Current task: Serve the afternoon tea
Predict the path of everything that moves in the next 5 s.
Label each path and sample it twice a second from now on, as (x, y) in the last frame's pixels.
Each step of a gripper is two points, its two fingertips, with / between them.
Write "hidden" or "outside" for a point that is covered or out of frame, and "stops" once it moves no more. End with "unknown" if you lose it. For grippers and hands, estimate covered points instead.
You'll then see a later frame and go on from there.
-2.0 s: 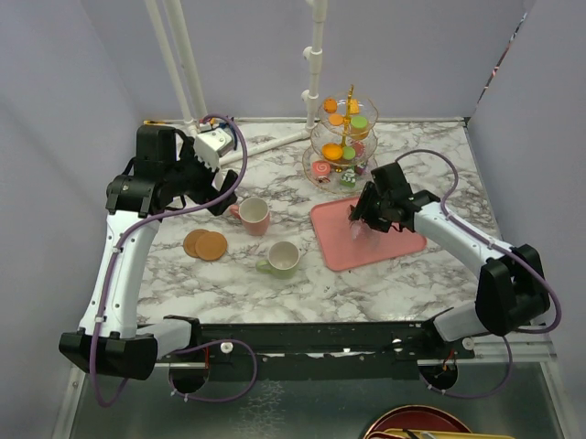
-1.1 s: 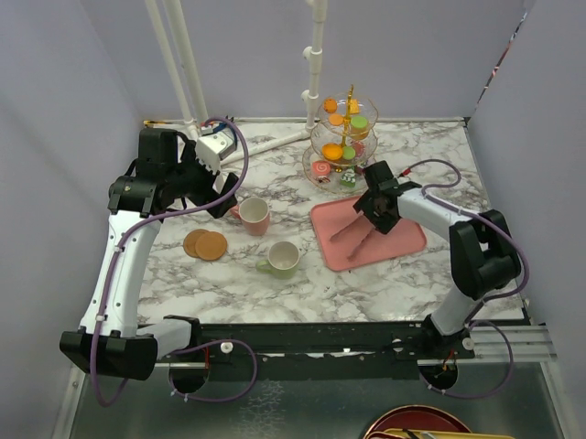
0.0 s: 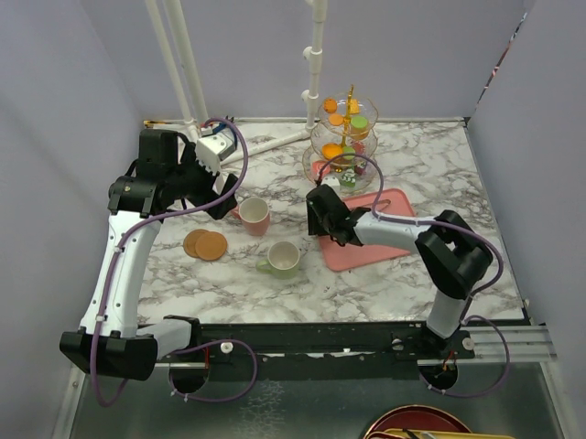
pink tray: (368, 230) (368, 230) (396, 230) (425, 230) stops
pink tongs: (363, 223) (363, 223) (394, 220) (428, 218) stops
green mug: (282, 260) (282, 260) (282, 260) (282, 260) (282, 260) (282, 260) (284, 251) (290, 229) (294, 209) (297, 203) (297, 203)
robot's left gripper: (211, 180)/(236, 203) (209, 181)/(236, 203) (208, 182)/(235, 205) (208, 197)/(234, 220) (204, 207)/(228, 231) (205, 209)/(228, 233) (203, 210)/(225, 234) (191, 220)/(210, 247) (174, 222)/(186, 253) (173, 217)/(180, 248) (187, 230)/(191, 259)
robot's right gripper: (311, 225)/(323, 224) (318, 229)/(324, 228) (364, 224)/(366, 225) (349, 211)/(369, 212) (298, 250)/(314, 242) (285, 280)/(286, 278) (276, 285)/(277, 284) (284, 249)/(285, 248) (291, 228)/(293, 227) (287, 231)/(294, 226) (300, 251)/(307, 246)

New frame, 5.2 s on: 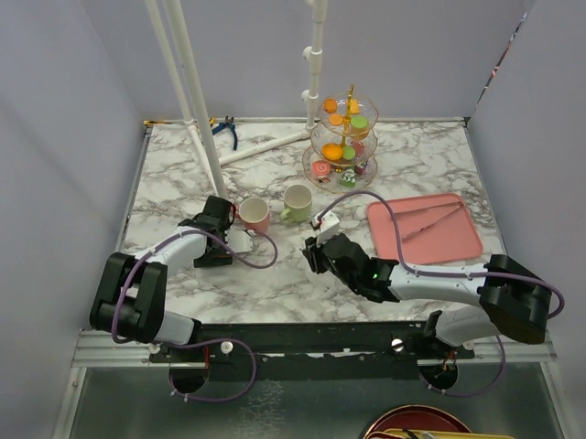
round wooden coaster: hidden hidden (220, 243) (220, 243) (227, 243) (233, 243) (233, 243) (233, 243) stops
round wooden coaster: hidden hidden (199, 243) (199, 243) (211, 254) (221, 262) (223, 262) (233, 261) (260, 257) (287, 252) (321, 252)
robot's left gripper: (199, 232)/(201, 259) (233, 250)/(234, 276) (180, 234)/(195, 256) (159, 225)/(179, 234) (184, 228)/(201, 238) (189, 241)/(205, 256) (170, 245)/(189, 257) (153, 239)/(174, 248) (156, 236)/(177, 245) (175, 237)/(195, 249) (180, 233)/(200, 246)
robot's right gripper: (303, 251)/(310, 246) (310, 252)/(318, 247) (310, 249)/(318, 245) (308, 252)/(315, 248) (309, 252)/(316, 248) (304, 256)/(311, 252) (238, 261)/(242, 255) (220, 268)/(222, 265) (245, 274)/(246, 273) (291, 261)/(291, 261) (340, 250)/(341, 250)

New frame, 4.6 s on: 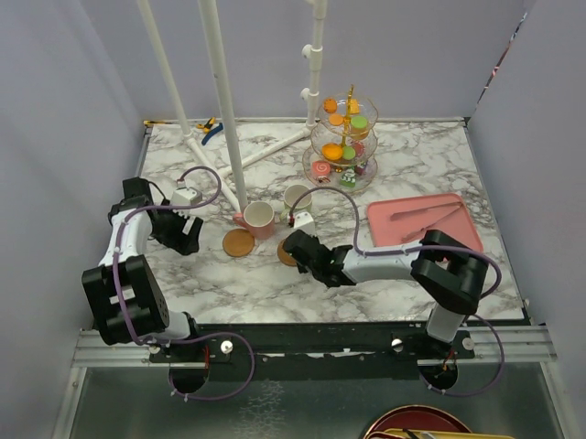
round wooden coaster: (238, 242) (238, 242) (238, 242) (238, 242) (238, 242) (249, 254) (275, 266) (290, 257) stops
round wooden coaster: (293, 252) (328, 252) (342, 252) stops
robot's left gripper: (178, 235)/(198, 248) (180, 233)/(200, 245) (178, 226)/(199, 235) (170, 226)/(196, 231) (163, 224)/(191, 229) (162, 225)/(191, 231) (161, 223)/(190, 228) stops
robot's right gripper: (302, 255)/(302, 255) (347, 252)/(348, 252) (307, 241)/(308, 240) (242, 243)/(243, 243) (231, 249)/(232, 249) (256, 258)/(257, 258) (283, 257)/(283, 257) (301, 245)/(301, 245) (278, 220)/(299, 215) (280, 216)/(300, 215) (296, 215)/(310, 215)

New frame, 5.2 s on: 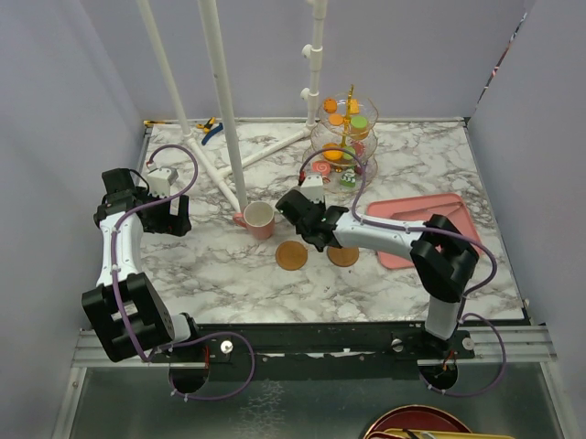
green mug: hidden (299, 204) (299, 204) (310, 208) (342, 227) (351, 241) (348, 244) hidden hidden (345, 228) (345, 228)
round wooden coaster: (342, 252) (342, 252) (342, 252) (342, 252) (342, 252) (342, 252) (343, 251) (343, 246) (343, 241) (342, 240) hidden
robot's left gripper: (162, 219)/(190, 226) (162, 219)/(191, 226) (162, 219)/(191, 226) (162, 219)/(191, 226) (165, 219)/(193, 225) (165, 219)/(194, 225) (166, 219)/(194, 225) (166, 219)/(194, 225) (166, 219)/(194, 225) (167, 218)/(195, 224) (196, 206)/(222, 214)
robot's right gripper: (305, 221)/(316, 220) (297, 217)/(306, 213) (302, 218)/(306, 217) (316, 214)/(319, 213) (353, 247)/(356, 246) (357, 256)/(359, 255) (353, 259)/(356, 258) (351, 256)/(353, 256) (349, 248)/(352, 247) (348, 258)/(369, 256) (341, 248)/(366, 246)

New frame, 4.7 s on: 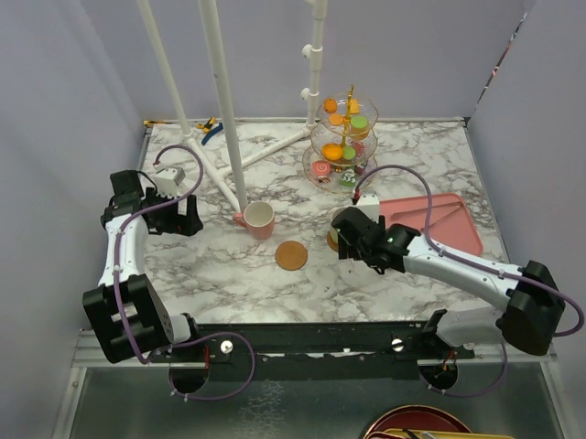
pink mug: (258, 220) (258, 220) (260, 221) (261, 224) (261, 226) hidden hidden hidden (266, 221) (285, 219) (287, 234)
robot's left gripper: (176, 218)/(203, 225) (198, 202)/(225, 209) (213, 209)/(240, 216) (216, 221)/(242, 231) (229, 225)/(253, 240) (214, 213)/(239, 231) (176, 206)/(206, 212) (178, 205)/(208, 210) (178, 203)/(208, 208) stops
robot's right gripper: (344, 247)/(369, 245) (331, 257)/(356, 255) (324, 259)/(349, 256) (313, 255)/(339, 252) (292, 252)/(321, 247) (253, 251)/(280, 242) (255, 246)/(270, 241) (266, 241)/(278, 236) (272, 235)/(274, 234) (297, 236)/(300, 235) (301, 260)/(303, 259)

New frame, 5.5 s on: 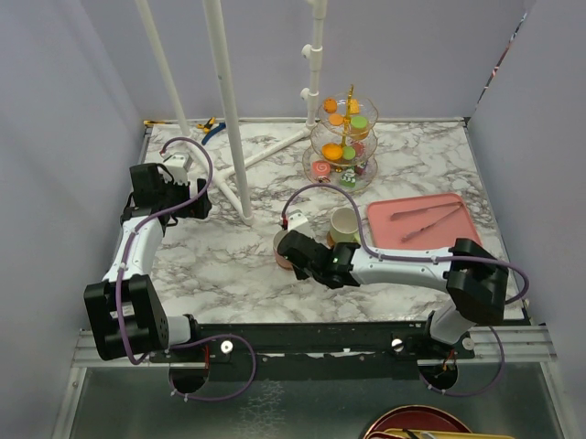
pink mug: (289, 249) (288, 243) (297, 236) (306, 230) (314, 227) (312, 235) stops
round wooden coaster: (291, 255) (291, 255) (296, 253) (303, 250) (308, 246) (309, 246) hidden hidden (309, 246) stops
robot's left gripper: (182, 200)/(211, 204) (183, 200)/(212, 204) (184, 199)/(212, 203) (184, 198)/(212, 202) (184, 198)/(212, 202) (184, 198)/(213, 202) (185, 198)/(213, 202) (185, 198)/(214, 202) (187, 199)/(215, 202) (198, 212)/(225, 215) (196, 211)/(225, 214)
robot's right gripper: (296, 264)/(298, 262) (293, 260)/(296, 259) (301, 252)/(303, 251) (313, 240)/(316, 240) (319, 242)/(321, 241) (318, 254)/(320, 253) (310, 254)/(315, 252) (301, 252)/(327, 244) (355, 189)/(389, 193) (426, 199)/(455, 214) (428, 200)/(457, 214)

